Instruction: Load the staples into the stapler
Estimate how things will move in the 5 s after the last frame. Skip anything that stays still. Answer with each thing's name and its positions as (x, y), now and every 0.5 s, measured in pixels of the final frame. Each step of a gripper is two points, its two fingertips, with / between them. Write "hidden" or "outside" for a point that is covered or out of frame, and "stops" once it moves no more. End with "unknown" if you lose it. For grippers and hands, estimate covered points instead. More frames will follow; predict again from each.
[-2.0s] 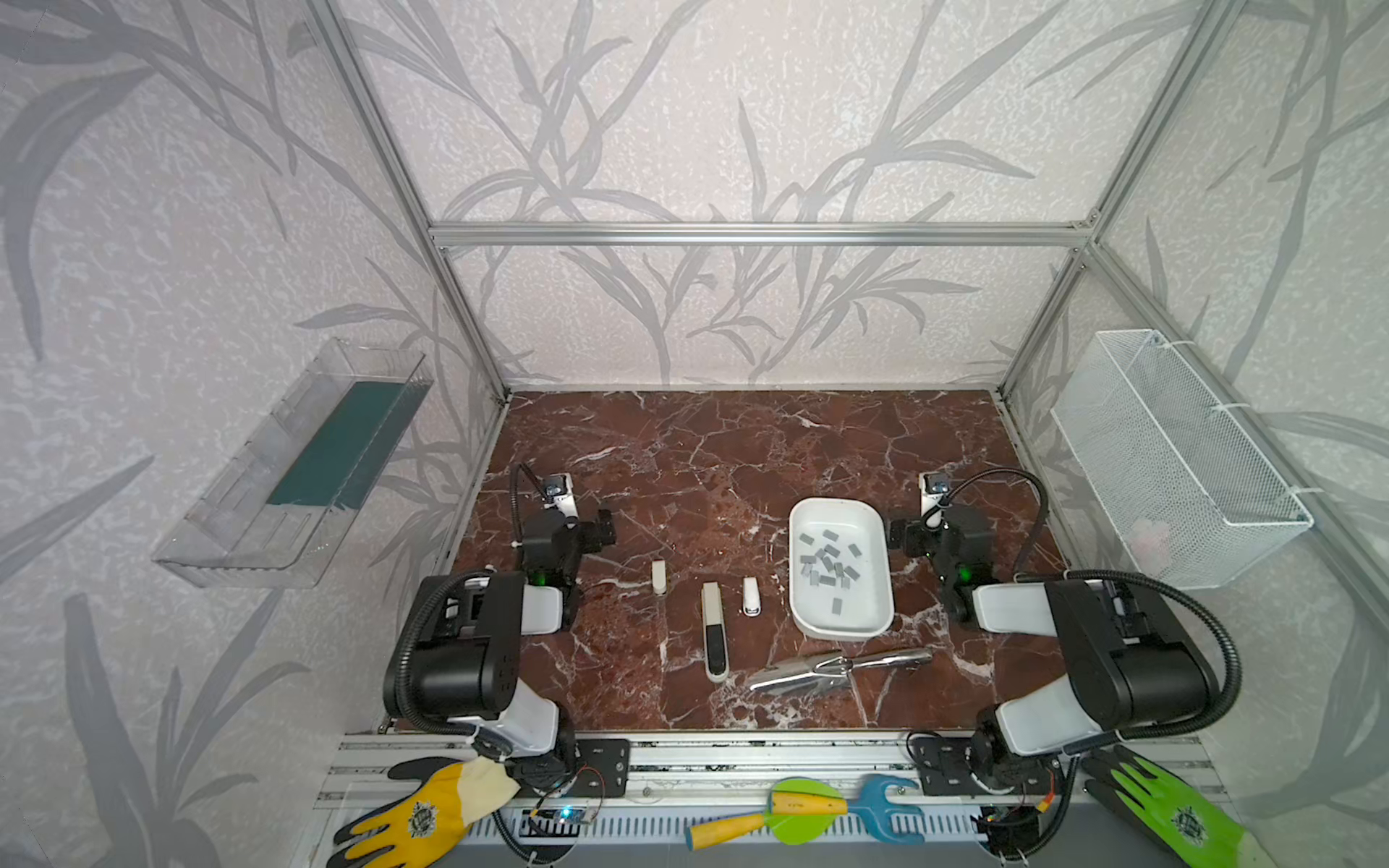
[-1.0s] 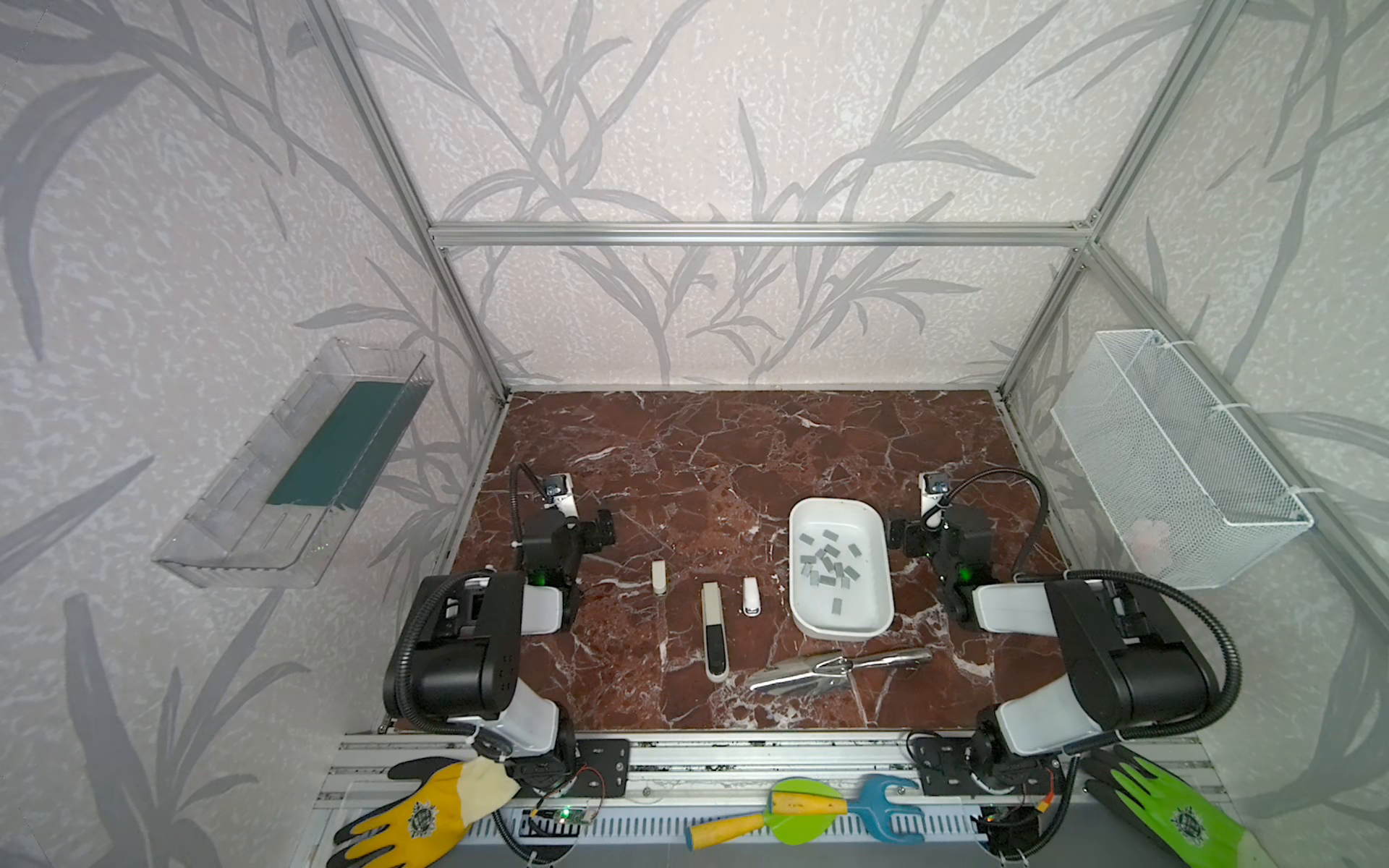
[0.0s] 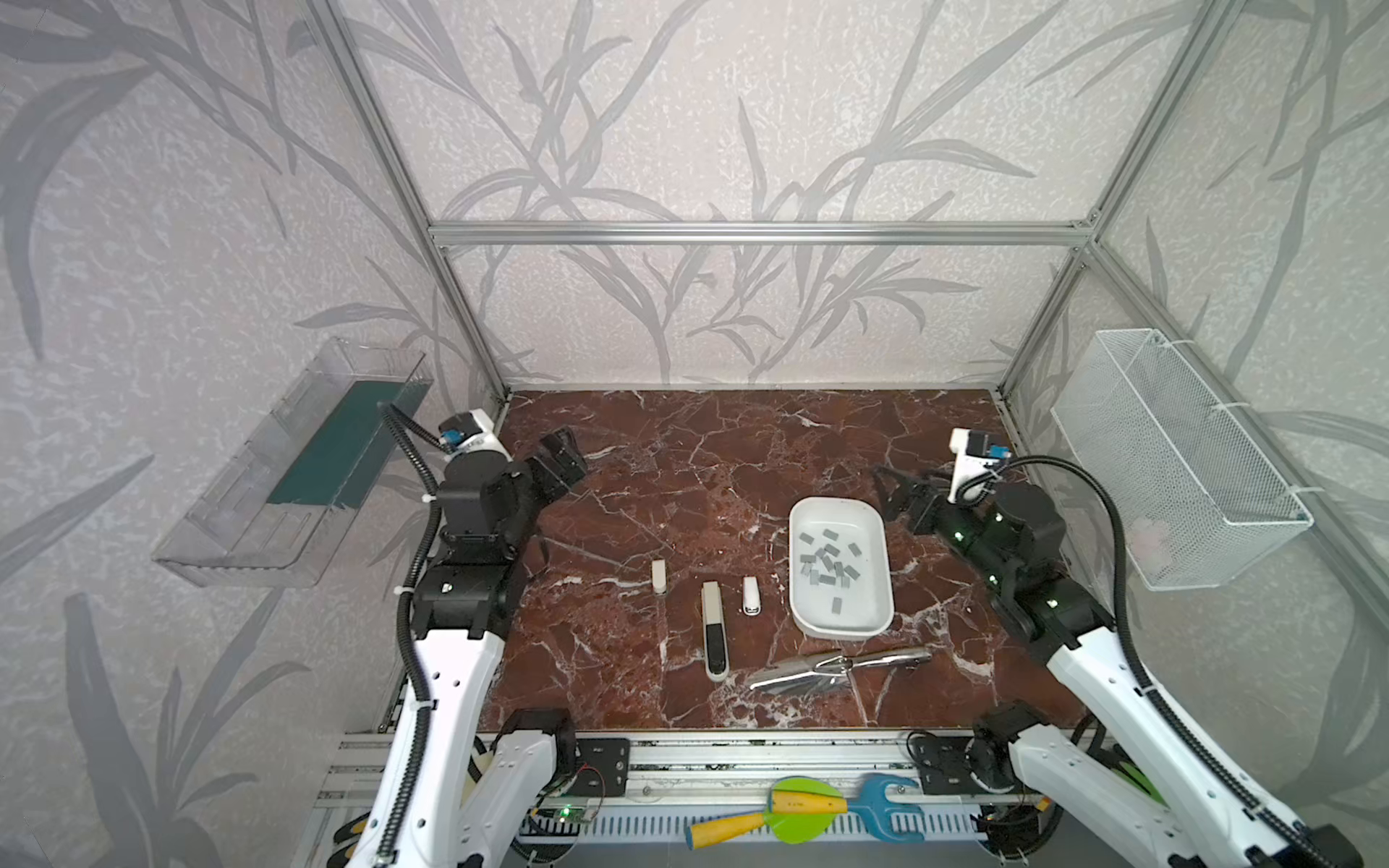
robot's left gripper: (521, 462)/(571, 430) (542, 434)/(594, 407) (582, 452)/(631, 461) (666, 471)/(683, 516) (676, 509)/(679, 555) (684, 524)/(682, 566) (714, 499)/(703, 545) (728, 606)/(704, 652) (736, 607)/(714, 650) (733, 624)/(712, 659) (731, 634)/(710, 660)
robot's right gripper: (872, 469)/(916, 471) (699, 594)/(742, 560) (691, 637)/(736, 602) (702, 681)/(748, 645) (707, 647)/(731, 629) (702, 644)/(714, 629) (724, 655)/(749, 615) (762, 644)/(793, 595) (774, 648)/(806, 600) stops

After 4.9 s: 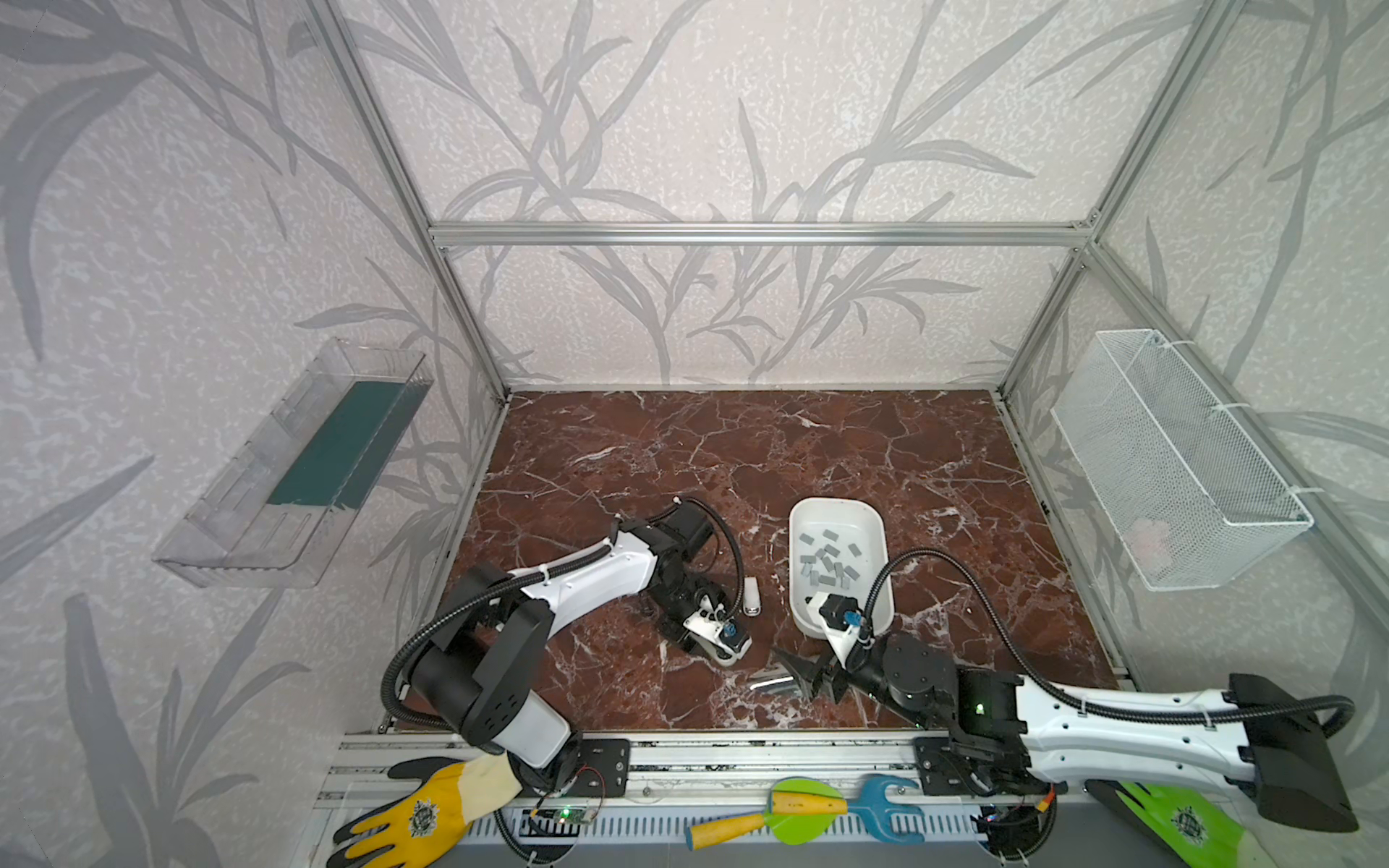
large beige and black stapler: (699, 631) (699, 633) (704, 626) (712, 618) (720, 614) (727, 610) (727, 613) (727, 616) (725, 623) (725, 621) (719, 610)
robot's left gripper: (731, 631)/(710, 659) (729, 639)/(712, 658) (726, 637)/(716, 649) (742, 583)/(735, 599) (745, 600)/(738, 616) (748, 599)/(740, 616) (747, 599)/(739, 616) (741, 598)/(733, 614) (730, 586)/(724, 603) (712, 563)/(710, 580) (705, 536)/(703, 551)
robot's right gripper: (772, 648)/(806, 602) (772, 648)/(806, 602) (775, 645)/(808, 600) (767, 642)/(784, 613) (741, 629)/(757, 601) (744, 618)/(756, 596) (739, 614)/(747, 600) (738, 616)/(743, 607) (758, 642)/(763, 634) (755, 643)/(761, 635) (748, 635)/(754, 628)

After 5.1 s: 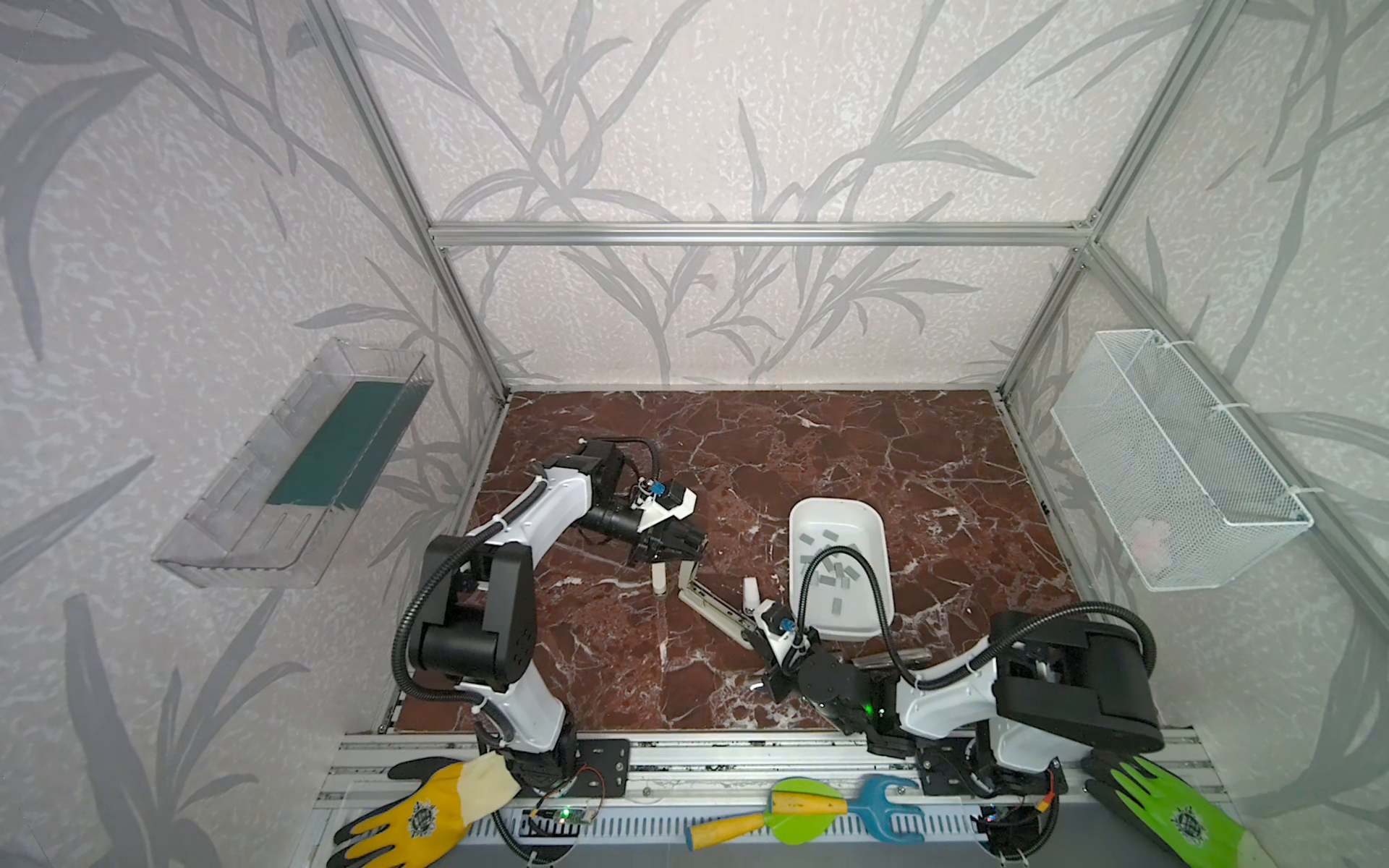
large beige and black stapler: (718, 608) (723, 598) (719, 593) (710, 592) (702, 585) (703, 548) (705, 536) stops
robot's left gripper: (704, 536)/(702, 551) (704, 533)/(706, 548) (703, 515)/(706, 529) (694, 499)/(702, 518) (657, 435)/(679, 461) (625, 411)/(655, 438) (603, 443)/(645, 470) (640, 530)/(653, 568) (650, 565)/(629, 604) (670, 573)/(642, 604) (683, 566)/(666, 583)
robot's right gripper: (745, 637)/(752, 630) (746, 641)/(753, 635) (742, 652)/(749, 646) (739, 651)/(746, 646) (726, 651)/(734, 646) (718, 605)/(726, 602) (713, 595)/(731, 589) (725, 569)/(770, 555) (778, 535)/(830, 519) (779, 541)/(829, 523) (782, 546)/(831, 527)

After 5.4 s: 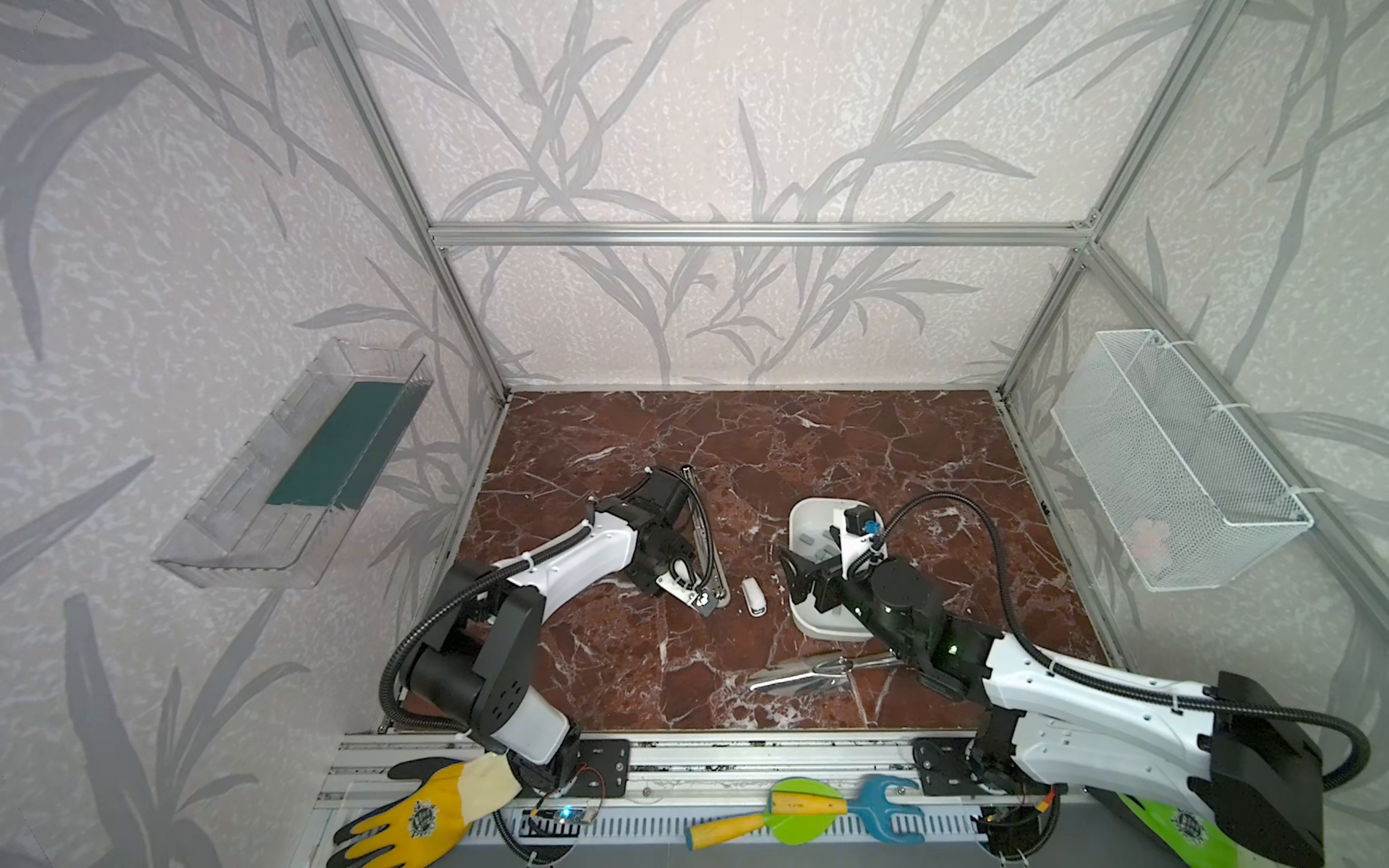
small beige stapler: (679, 573) (684, 568) (686, 565) (686, 563) (687, 562) (691, 556) (731, 528) (751, 536) (759, 557) stops
robot's left gripper: (686, 567)/(668, 586) (689, 566)/(672, 587) (682, 575)/(669, 590) (681, 570)/(667, 587) (685, 569)/(671, 586) (685, 574)/(678, 582) (726, 512)/(725, 524) (751, 519)/(751, 532) (765, 547)/(762, 560) stops
robot's right gripper: (780, 548)/(829, 529) (780, 548)/(829, 529) (780, 548)/(829, 529) (776, 550)/(825, 531) (775, 552)/(823, 533) (775, 552)/(820, 536) (785, 540)/(809, 542) (776, 551)/(794, 551) (776, 556)/(792, 553) (771, 555)/(780, 554) (766, 557)/(772, 557)

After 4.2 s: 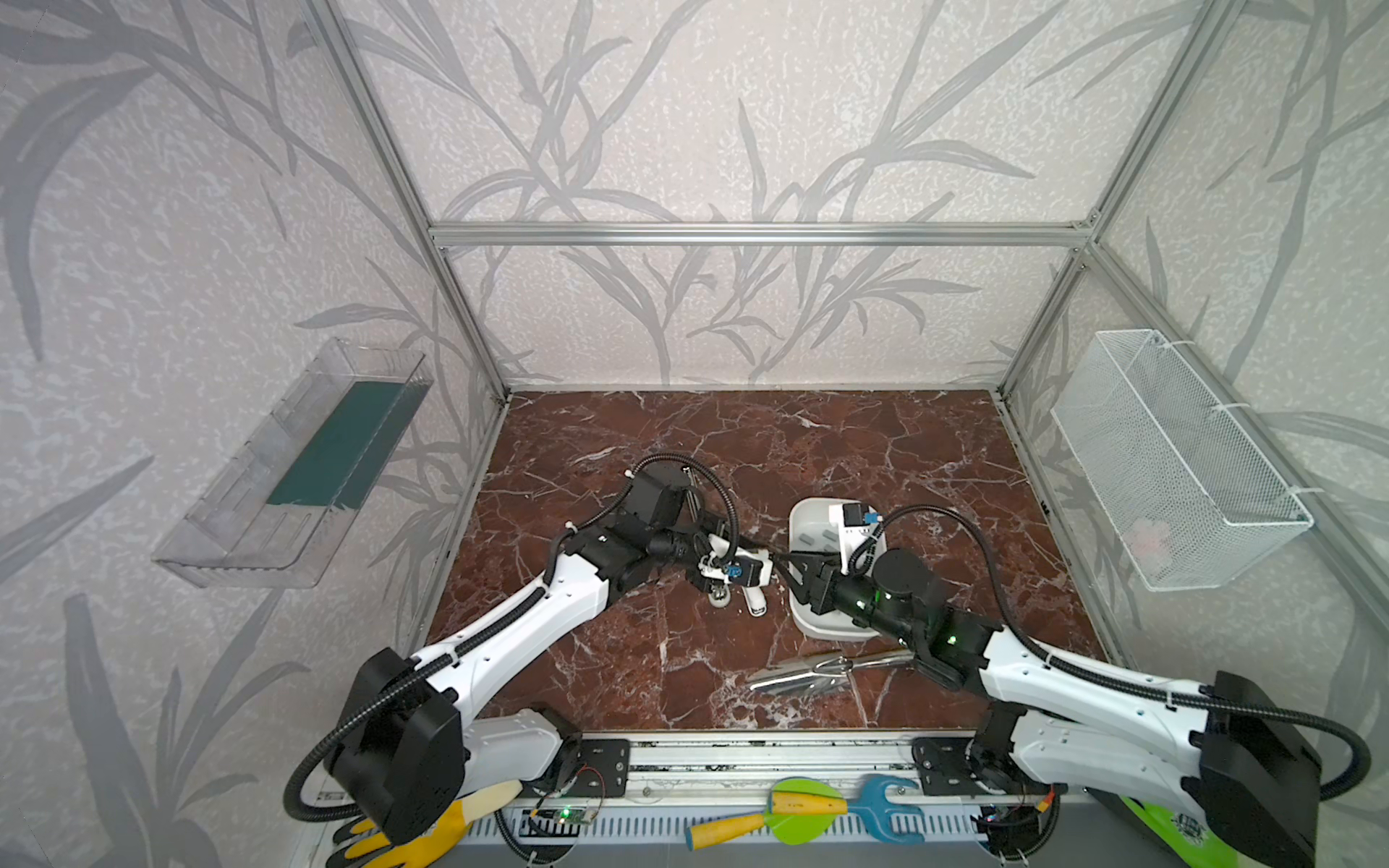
small beige stapler: (762, 566) (762, 566) (757, 558) (747, 536) (740, 547) (736, 558) (734, 557) (735, 552) (736, 540) (736, 524) (734, 519)
robot's left gripper: (766, 550)/(763, 562) (762, 550)/(759, 563) (757, 550)/(755, 562) (748, 528)/(748, 541) (740, 535)/(738, 548) (739, 556)/(735, 569) (738, 553)/(734, 566) (736, 546)/(734, 560) (739, 528)/(737, 543) (732, 513)/(730, 526) (734, 513)/(732, 527)
robot's right gripper: (775, 557)/(790, 555) (770, 556)/(777, 555) (764, 556)/(771, 556) (767, 554)/(774, 554) (775, 552)/(793, 536) (740, 573)/(750, 552) (737, 568)/(743, 555) (737, 577)/(745, 562) (731, 605)/(745, 575) (756, 597)/(786, 551) (718, 555)/(751, 505)

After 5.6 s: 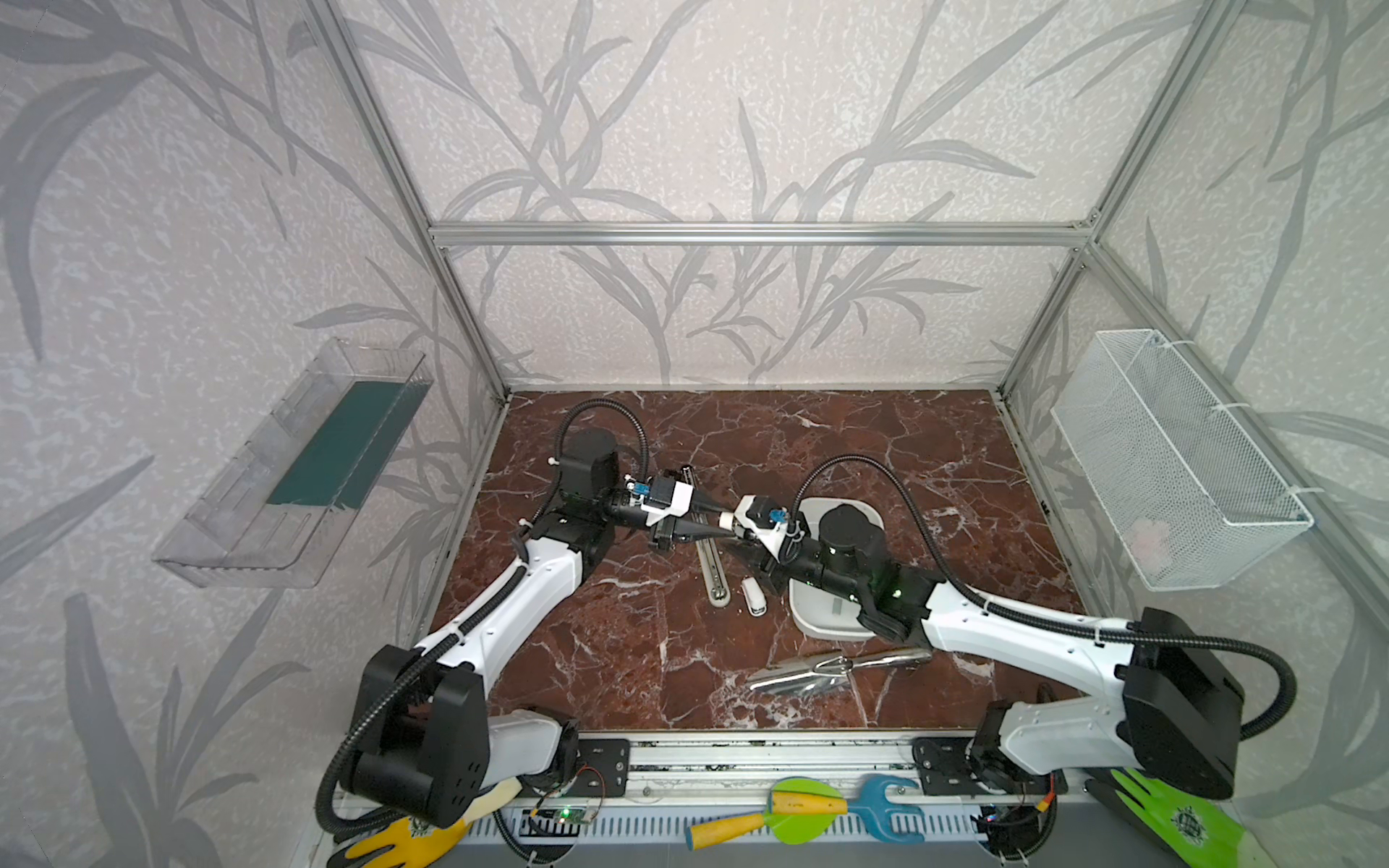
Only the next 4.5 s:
small beige stapler: (734, 523) (736, 532) (729, 539) (718, 547) (688, 566) (672, 573) stops
robot's left gripper: (738, 520)/(735, 534) (738, 526)/(735, 539) (728, 520)/(725, 533) (699, 459)/(709, 502) (627, 412)/(657, 441) (630, 417)/(657, 445) (631, 420)/(657, 447) (631, 420)/(657, 447) (671, 452)/(685, 483) (747, 572)/(735, 602)
robot's right gripper: (720, 547)/(733, 524) (725, 563)/(733, 544) (736, 564)/(744, 546) (712, 580)/(721, 564) (684, 600)/(698, 591) (660, 595)/(674, 589) (657, 594)/(677, 587) (655, 599)/(689, 587) (709, 565)/(754, 547) (852, 529)/(905, 526)

